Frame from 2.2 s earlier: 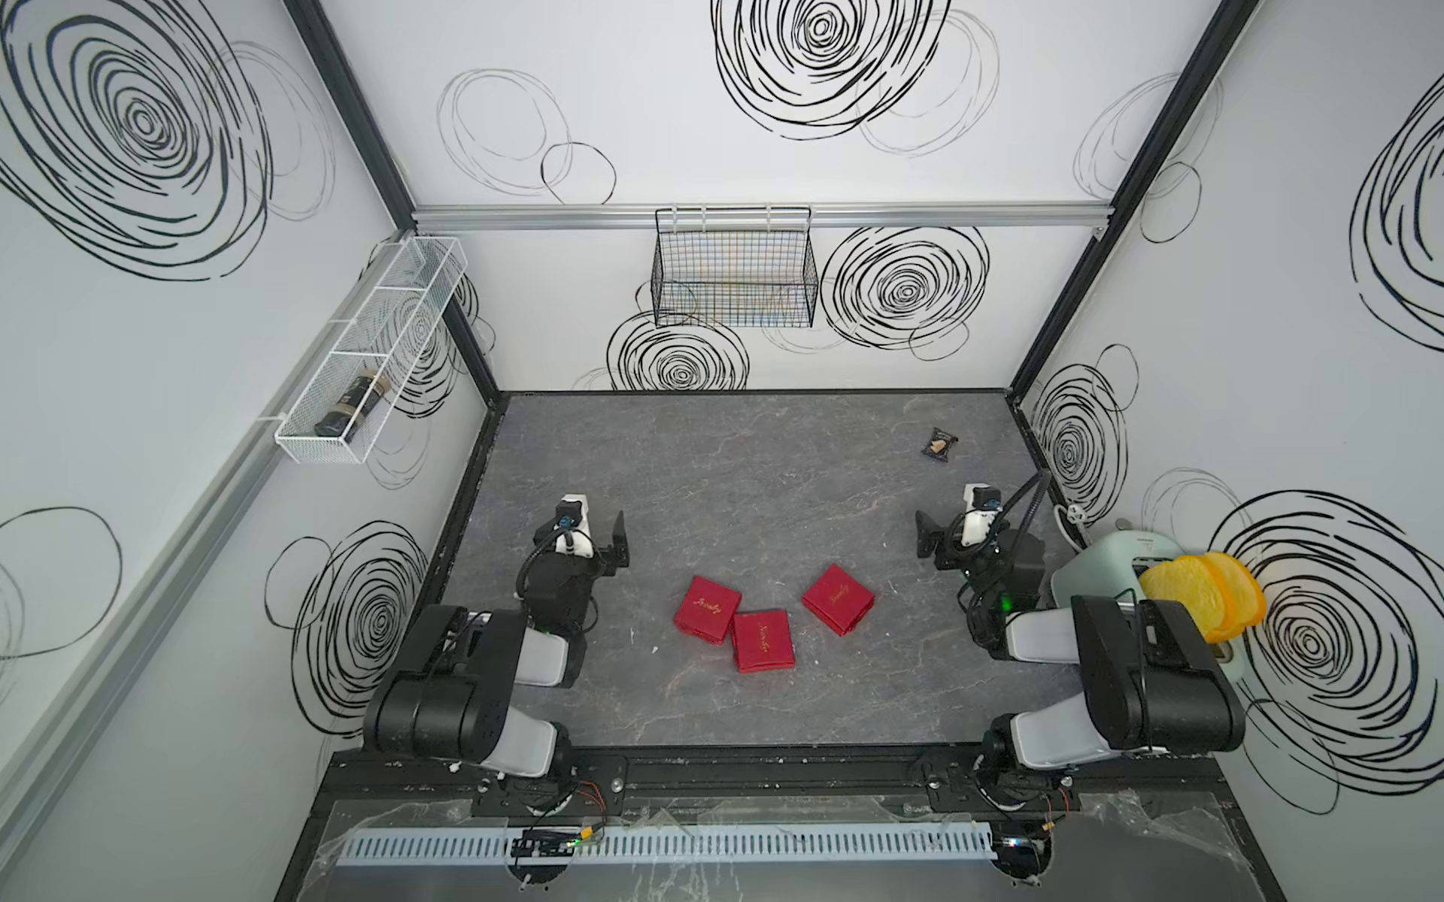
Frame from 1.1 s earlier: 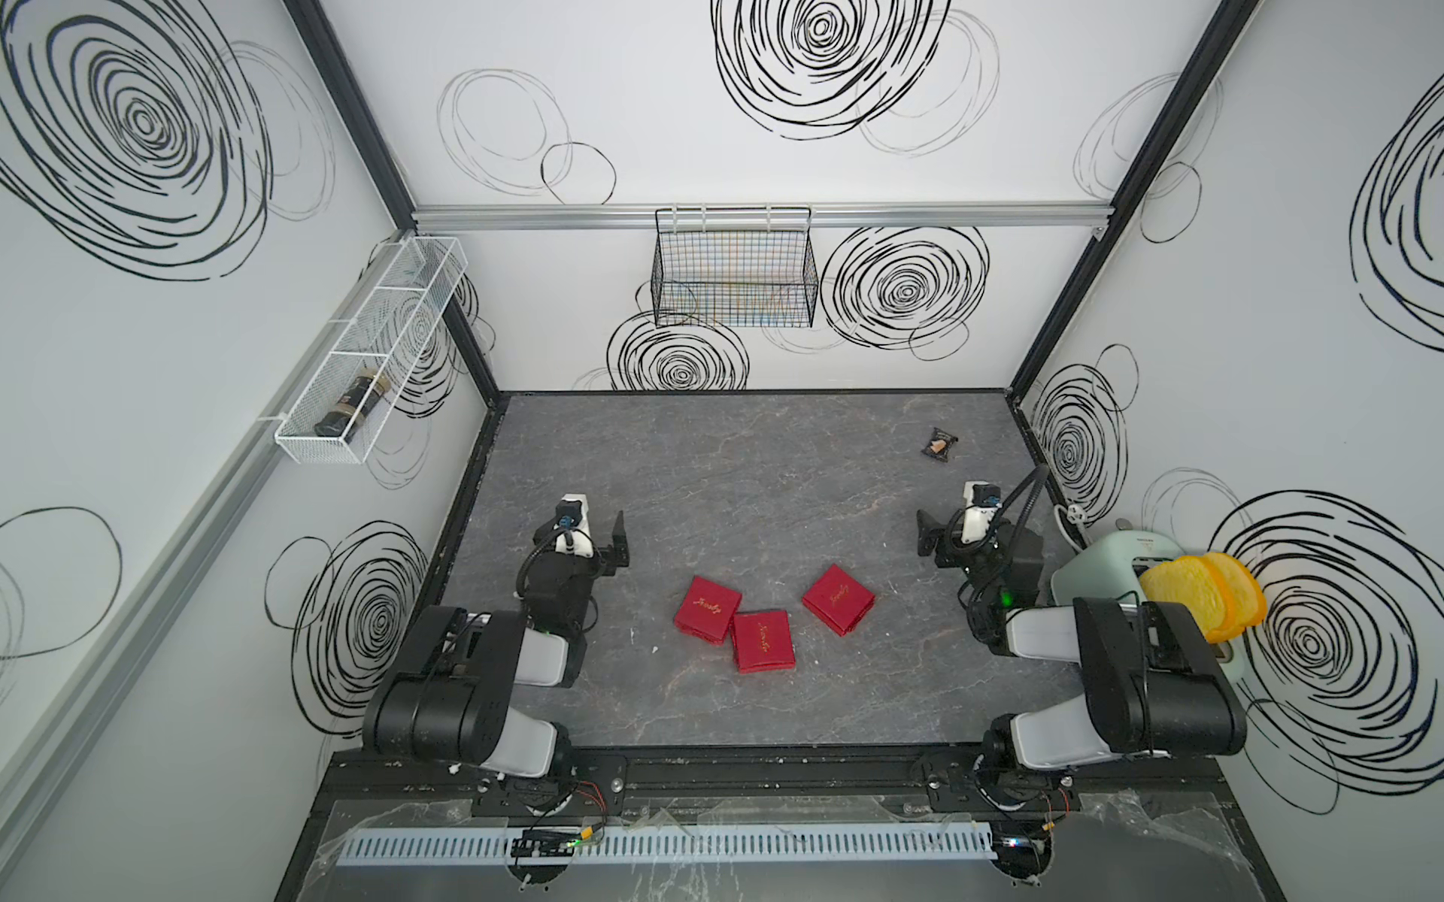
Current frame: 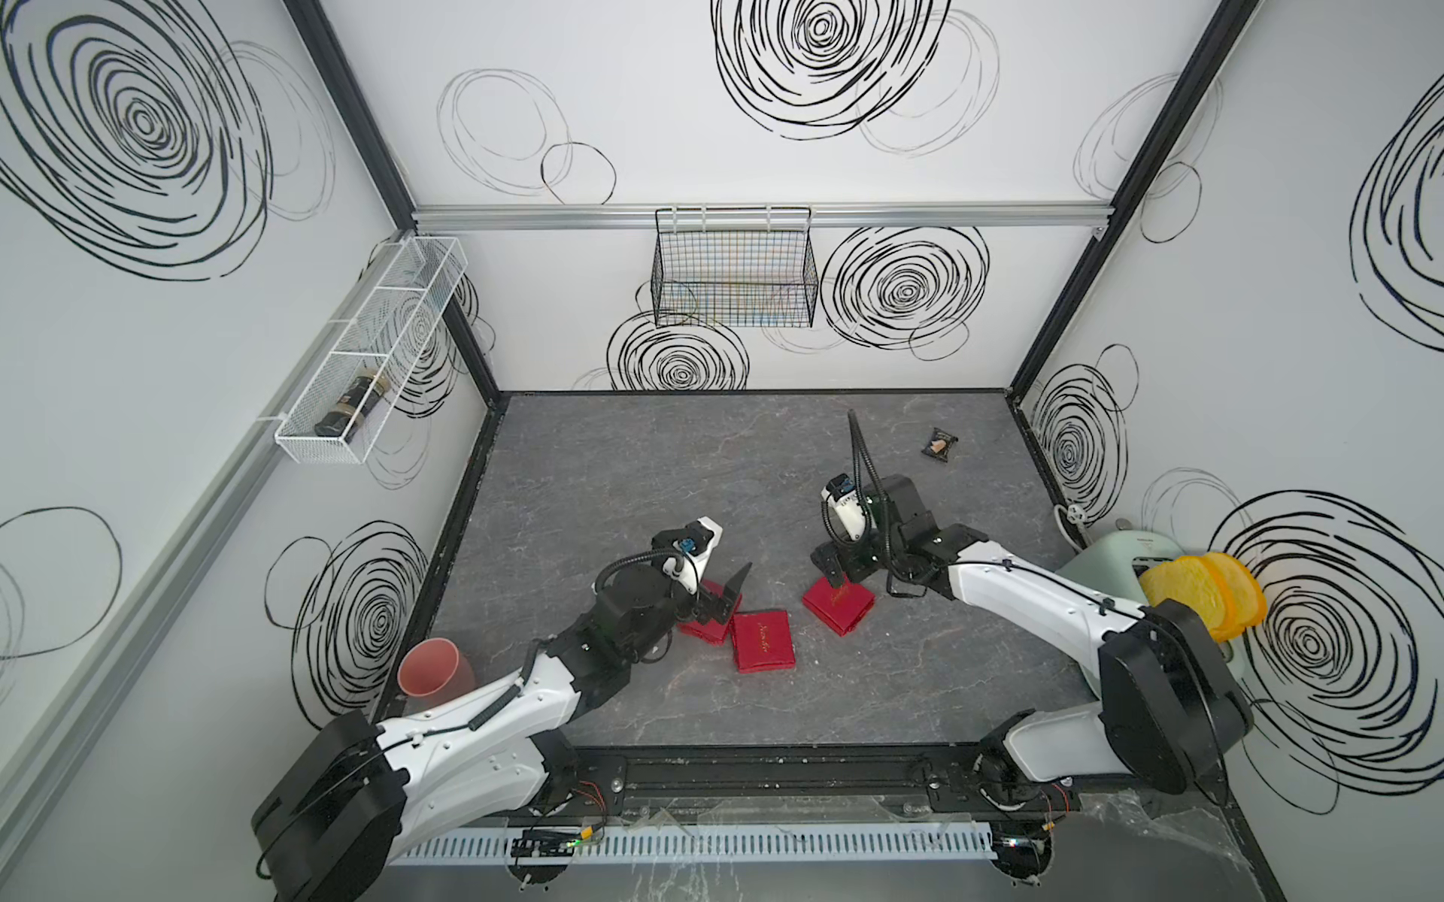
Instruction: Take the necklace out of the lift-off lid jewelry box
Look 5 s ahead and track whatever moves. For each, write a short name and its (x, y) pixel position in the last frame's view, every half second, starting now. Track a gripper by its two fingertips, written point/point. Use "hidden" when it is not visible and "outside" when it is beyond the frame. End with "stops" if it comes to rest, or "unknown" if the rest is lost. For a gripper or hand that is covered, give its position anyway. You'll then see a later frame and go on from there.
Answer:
red jewelry box lid: (837, 598) (837, 598) (835, 604) (828, 612) (828, 616) (828, 616) (828, 616) (828, 615) (824, 608) (813, 569) (806, 571)
red jewelry box base: (837, 602) (837, 602) (835, 606) (828, 614) (828, 618) (828, 618) (828, 618) (828, 618) (824, 611) (809, 573) (799, 573)
left gripper: (751, 564)/(704, 537) (751, 595)/(706, 564) (751, 598)/(706, 566) (751, 598)/(706, 566) (753, 598)/(708, 567) (756, 601)/(711, 569) (756, 605)/(713, 571) (758, 609)/(716, 575) (761, 612)/(720, 576) (767, 605)/(724, 564) (760, 592)/(736, 552)
right gripper: (812, 557)/(853, 537) (814, 591)/(855, 568) (815, 608)/(853, 581) (807, 617)/(845, 590) (805, 623)/(844, 597) (806, 625)/(844, 600) (808, 627)/(844, 600) (808, 629)/(844, 602) (807, 622)/(842, 594) (799, 584)/(829, 551) (800, 586)/(820, 546)

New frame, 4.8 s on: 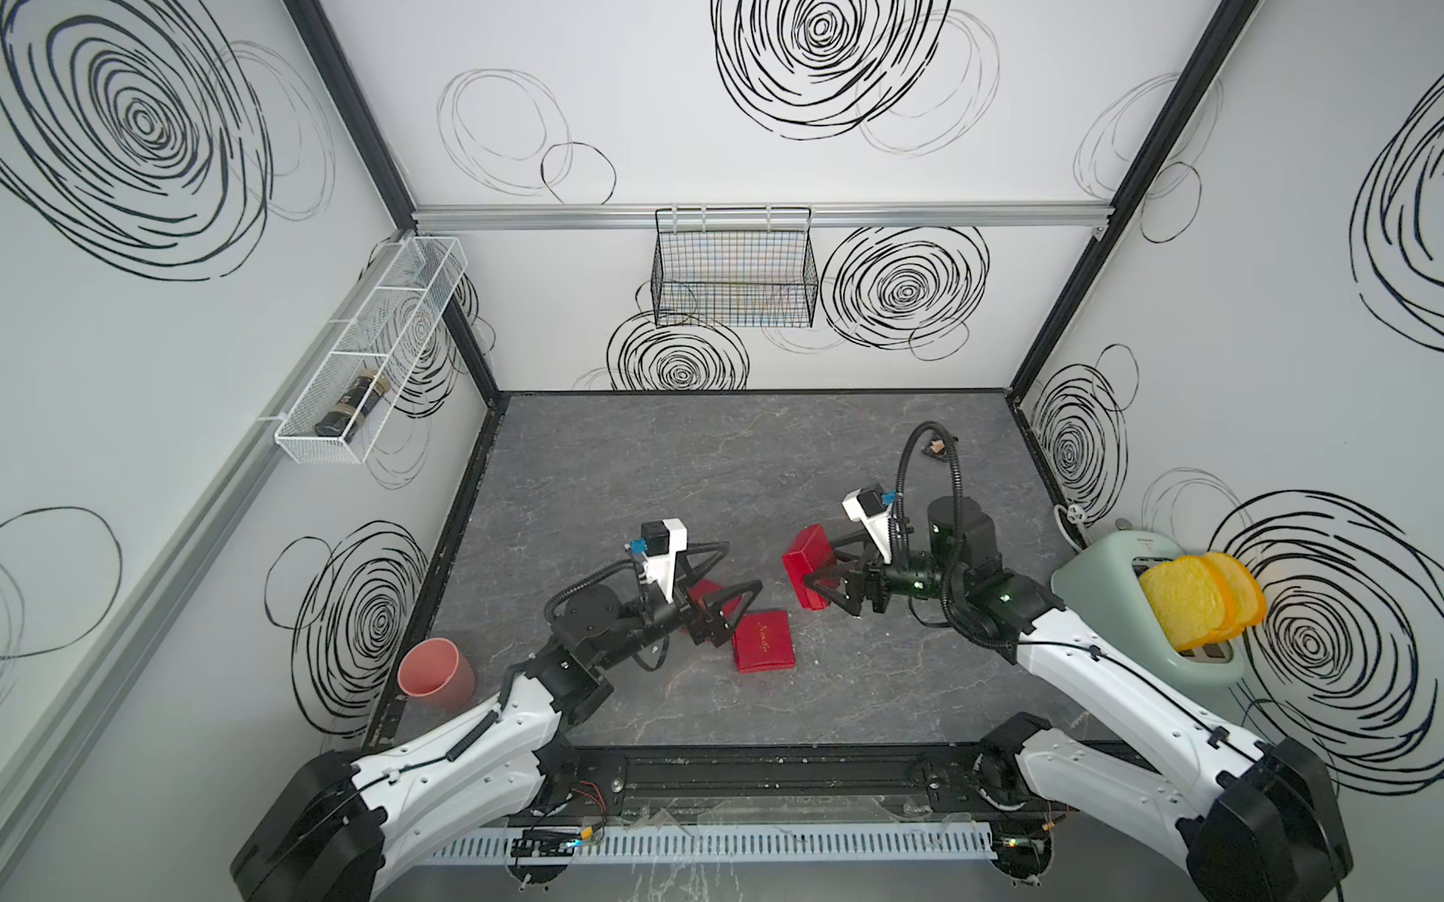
red jewelry box lid: (812, 566) (794, 580) (781, 589) (774, 591) (772, 591) (808, 550) (869, 548) (869, 568) stops
red jewelry box base: (805, 568) (787, 582) (776, 591) (769, 593) (767, 593) (758, 582) (751, 580) (752, 582) (758, 592) (764, 608) (773, 628)
left gripper: (760, 586)/(729, 548) (760, 604)/(751, 561) (765, 609)/(751, 564) (769, 618)/(756, 566) (767, 616)/(754, 568) (756, 600)/(740, 559) (751, 598)/(733, 557) (752, 600)/(734, 560) (758, 608)/(744, 568) (756, 628)/(750, 578) (762, 645)/(757, 594)
right gripper: (803, 582)/(828, 543) (794, 595)/(803, 550) (783, 607)/(787, 557) (778, 611)/(776, 561) (776, 611)/(774, 561) (805, 568)/(812, 525) (851, 561)/(860, 530) (851, 579)/(861, 547) (822, 566)/(843, 534) (804, 591)/(814, 555) (795, 607)/(799, 573)

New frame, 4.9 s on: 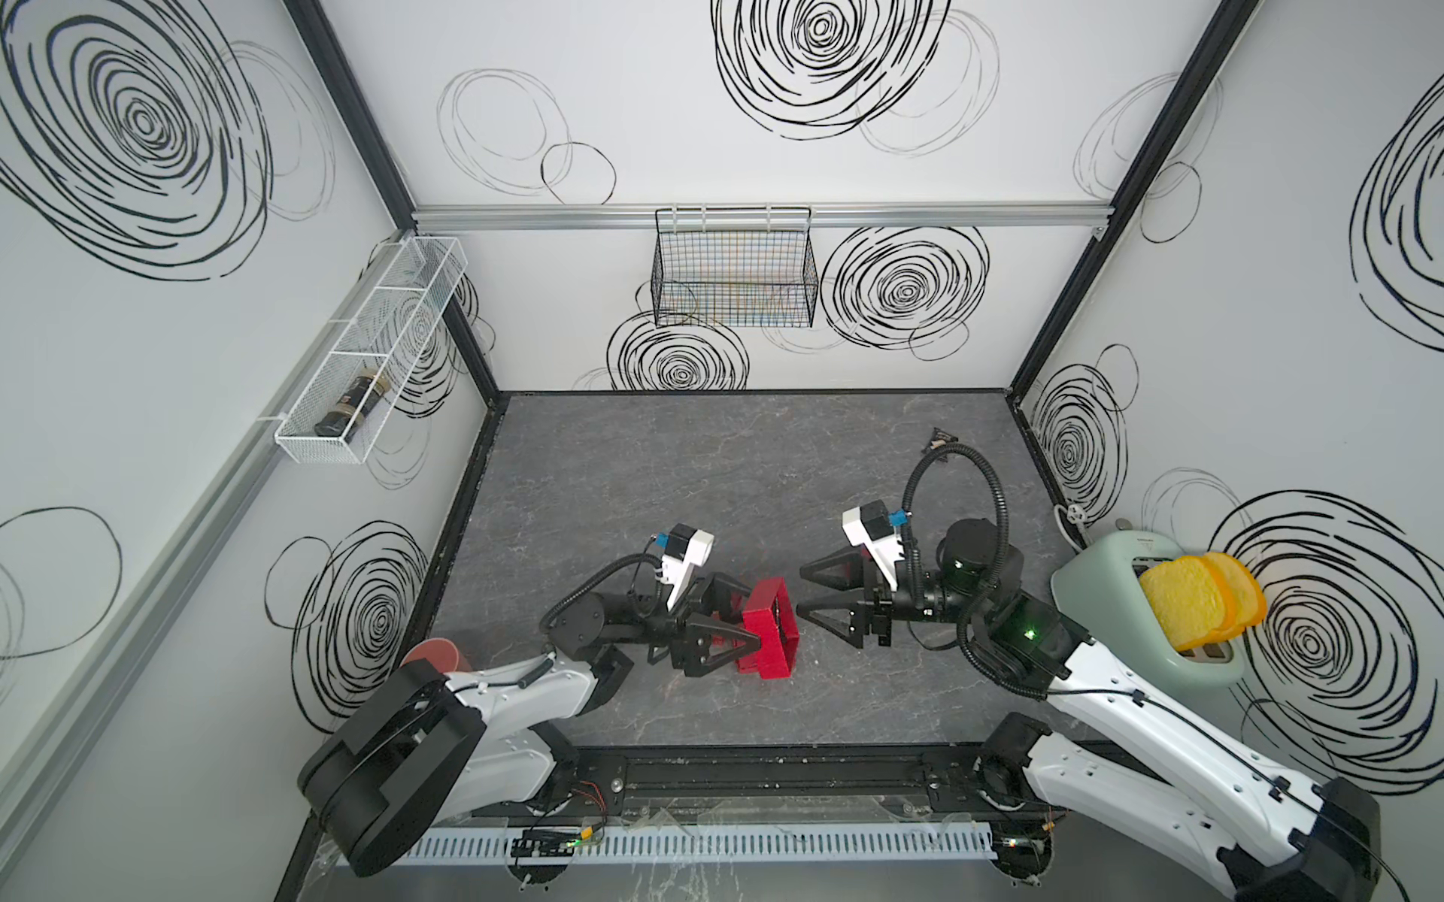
red jewelry box base: (772, 627) (778, 631) (781, 623) (797, 590) (818, 598) stops
black foam insert: (785, 625) (792, 629) (794, 621) (805, 588) (818, 595) (815, 595) (815, 595) (815, 595) (815, 594) (807, 584) (789, 584)
left gripper: (760, 645)/(756, 593) (767, 647)/(763, 598) (766, 641)/(760, 592) (759, 613)/(741, 569) (753, 605)/(710, 571) (751, 609)/(706, 575) (751, 609)/(706, 575) (751, 610)/(706, 576) (753, 613)/(710, 579) (768, 619)/(729, 584) (782, 615)/(748, 582)
right gripper: (797, 609)/(801, 571) (787, 600)/(792, 584) (791, 591)/(793, 584) (809, 567)/(813, 560) (828, 579)/(834, 572) (814, 581)/(828, 571) (803, 596)/(816, 582) (803, 597)/(814, 585) (803, 595)/(811, 585) (801, 589)/(807, 581) (790, 593)/(793, 584)

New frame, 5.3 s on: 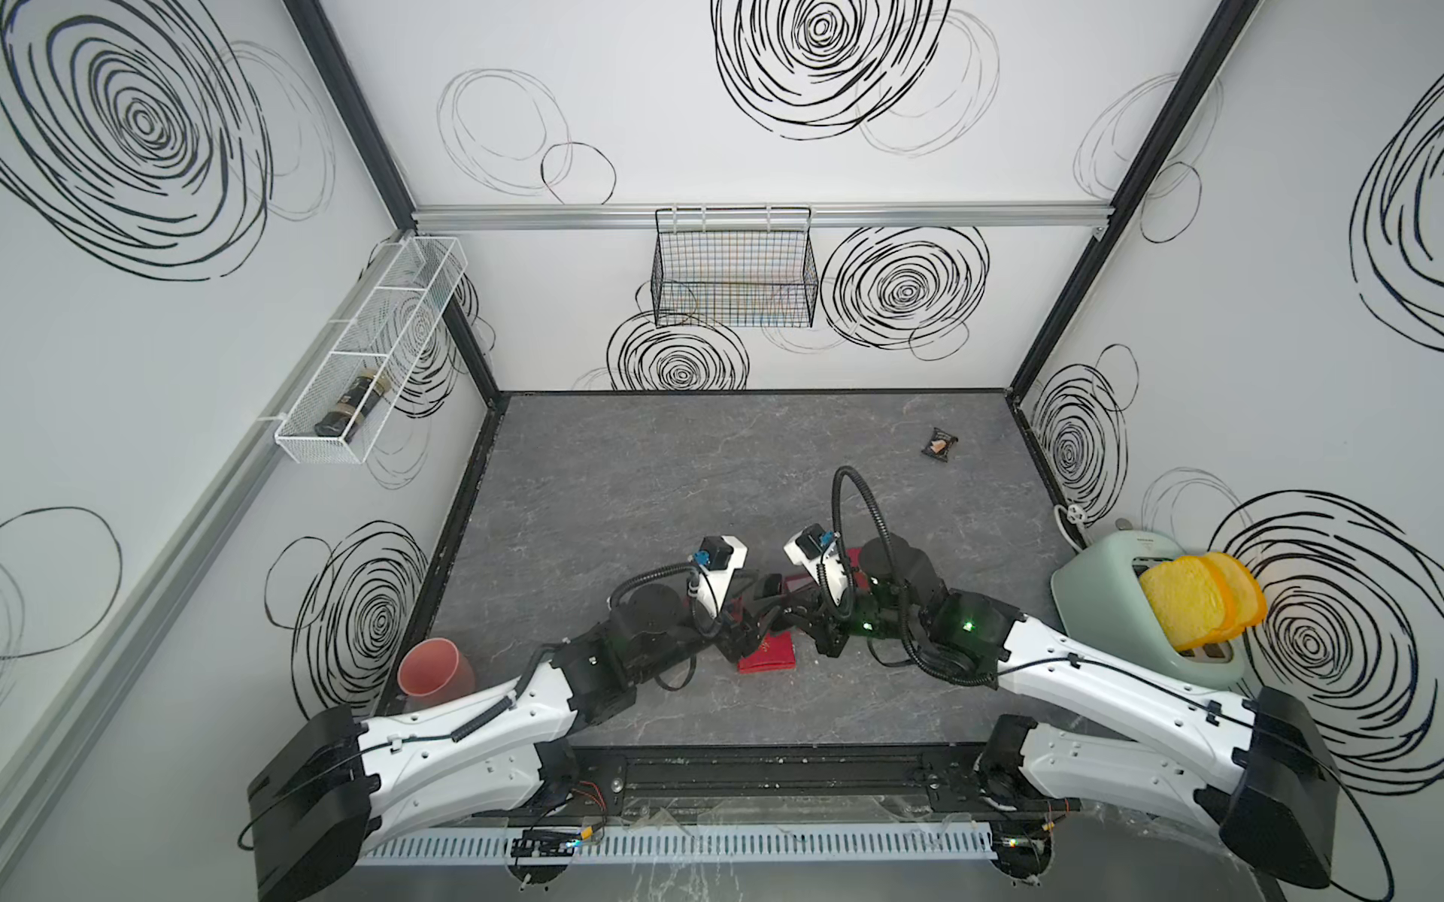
left gripper: (785, 604)/(756, 575) (781, 607)/(756, 580) (775, 606)/(759, 584) (769, 601)/(762, 589) (767, 601)/(763, 592) (767, 602)/(765, 595) (768, 604)/(766, 597) (770, 607)/(768, 600) (772, 609)/(770, 602) stops
right gripper: (776, 602)/(778, 593) (774, 598)/(776, 589) (778, 594)/(780, 586) (780, 595)/(782, 588) (782, 597)/(785, 588) (785, 599)/(787, 586) (789, 604)/(793, 577) (811, 601)/(817, 575) (835, 598)/(840, 576) (831, 609)/(830, 585) (824, 611)/(822, 592)

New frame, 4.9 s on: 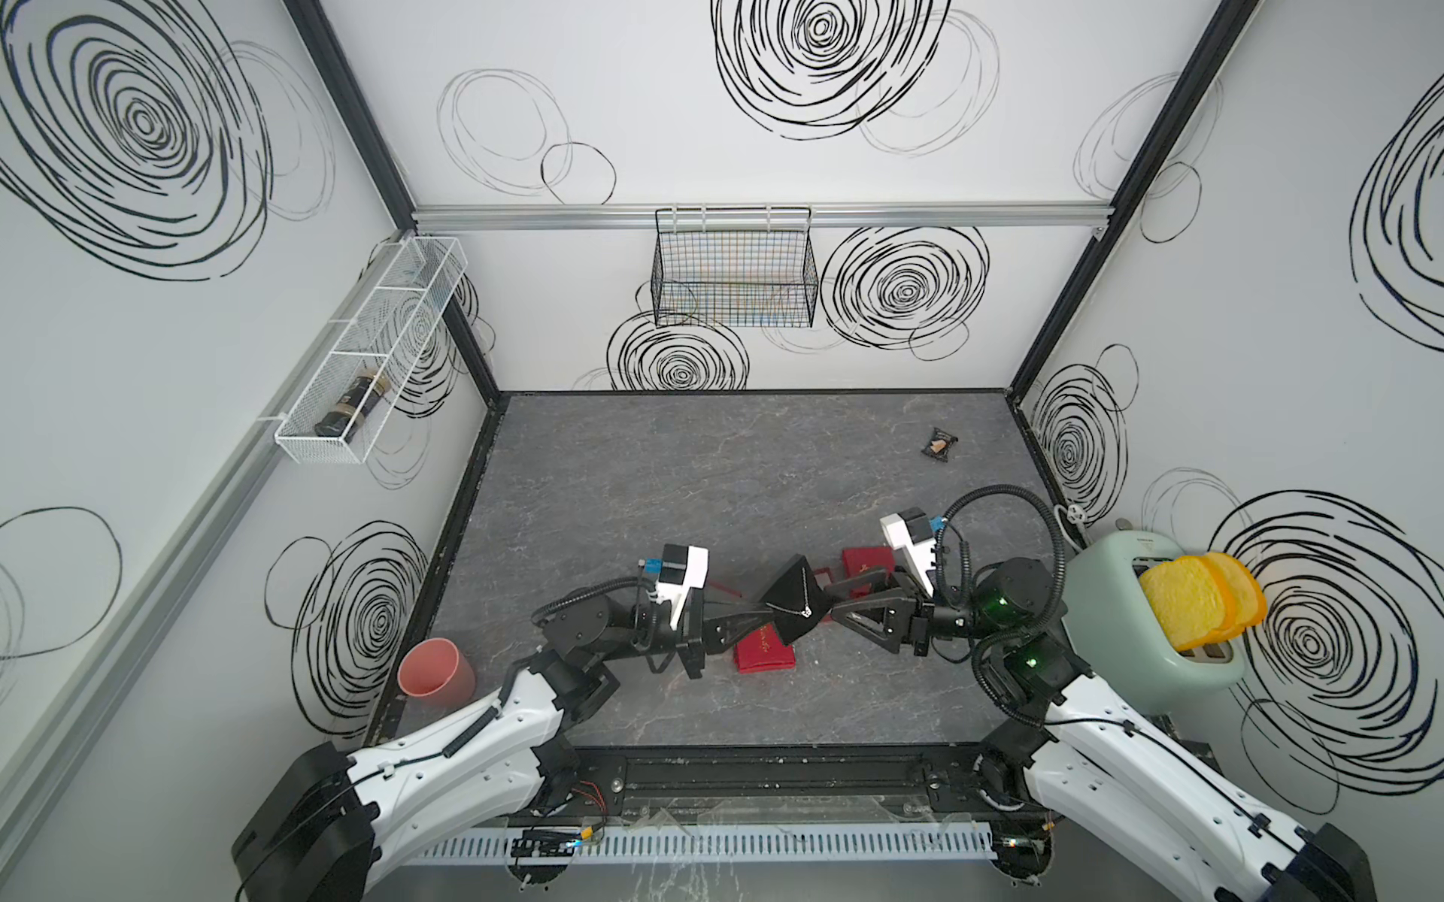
black foam insert: (797, 600) (794, 604) (799, 593) (797, 593) (798, 593) (802, 596) (802, 610) (789, 634) (776, 649) (787, 634) (811, 600)
thin silver necklace: (799, 602) (799, 609) (801, 598) (799, 598) (800, 598) (796, 598) (763, 579) (746, 546) (745, 516) (746, 506) (733, 486)
left gripper: (776, 618)/(774, 611) (776, 622)/(774, 616) (774, 643)/(763, 602) (776, 629)/(756, 593) (773, 612)/(761, 593) (764, 592)/(761, 585) (747, 539)/(742, 533) (747, 503)/(742, 498) (746, 470)/(742, 465) (746, 454)/(742, 450) (733, 465)/(729, 459)
right gripper: (826, 611)/(824, 589) (819, 609)/(819, 602) (824, 595)/(824, 589) (821, 593)/(821, 589) (823, 595)/(823, 589) (827, 599)/(827, 593) (827, 615)/(827, 608) (813, 635)/(813, 628) (799, 649)/(799, 642) (809, 638)/(810, 631) (834, 609)/(836, 602)

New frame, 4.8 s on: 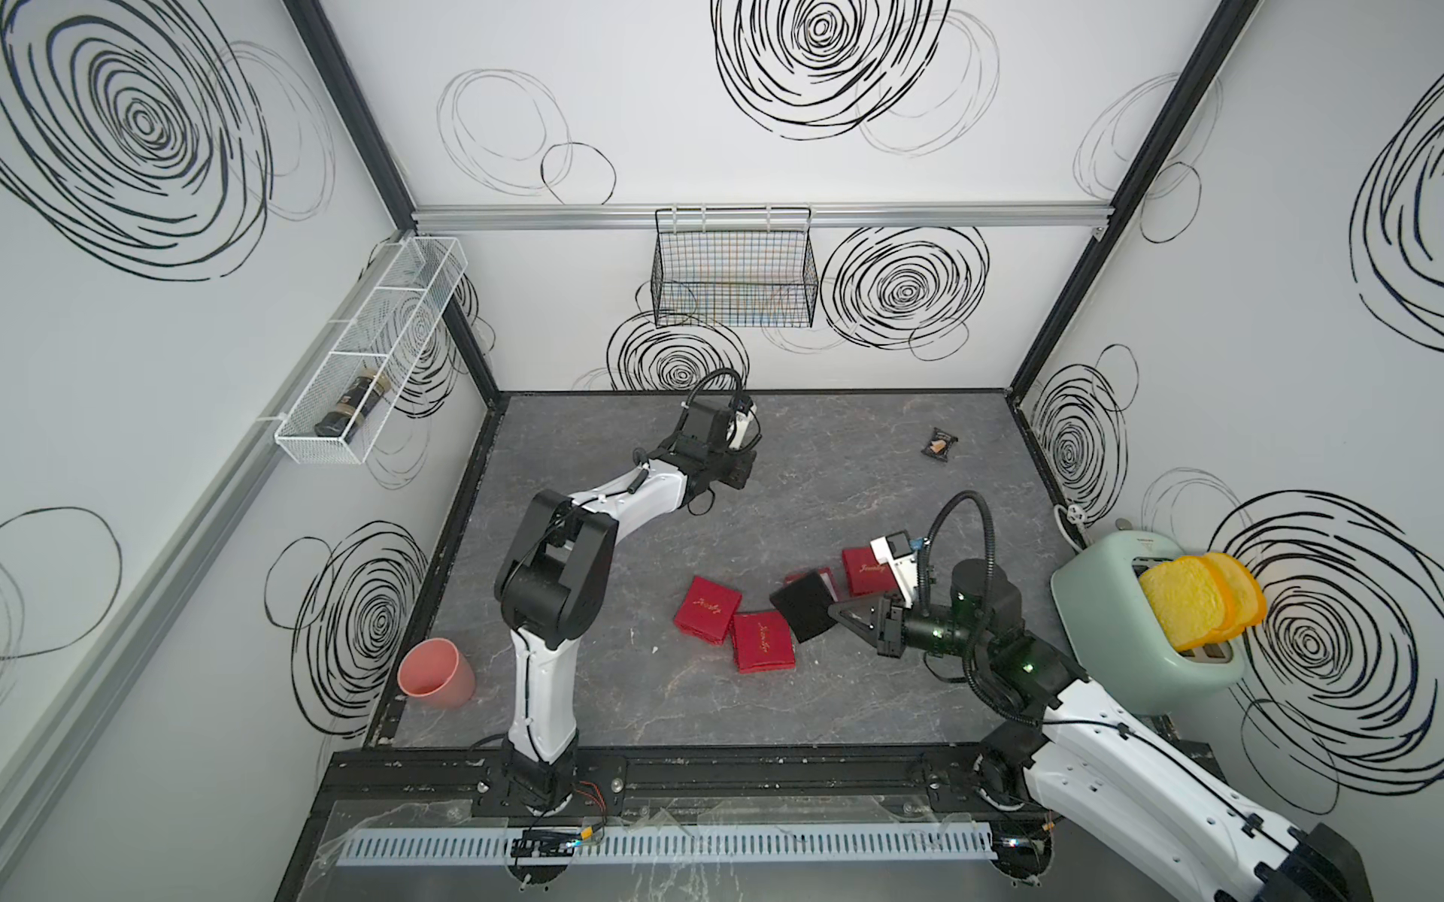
black foam insert: (805, 604) (824, 591) (830, 589) (829, 585) (825, 583) (818, 586) (810, 593) (802, 599) stops
thin silver necklace: (745, 489) (711, 480) (670, 485) stops
left gripper: (754, 458)/(749, 453) (693, 478)/(688, 469) (643, 494)/(632, 483) (693, 500)/(674, 491) (754, 556)/(732, 544) (783, 604)/(767, 588) (788, 620)/(774, 599) stops
right gripper: (828, 613)/(830, 607) (846, 600)/(848, 593) (851, 598)/(853, 591) (847, 594)/(850, 588) (843, 592)/(846, 585) (837, 595)/(840, 588) (829, 599)/(832, 592) (820, 603)/(823, 594) (812, 593)/(817, 577) stops

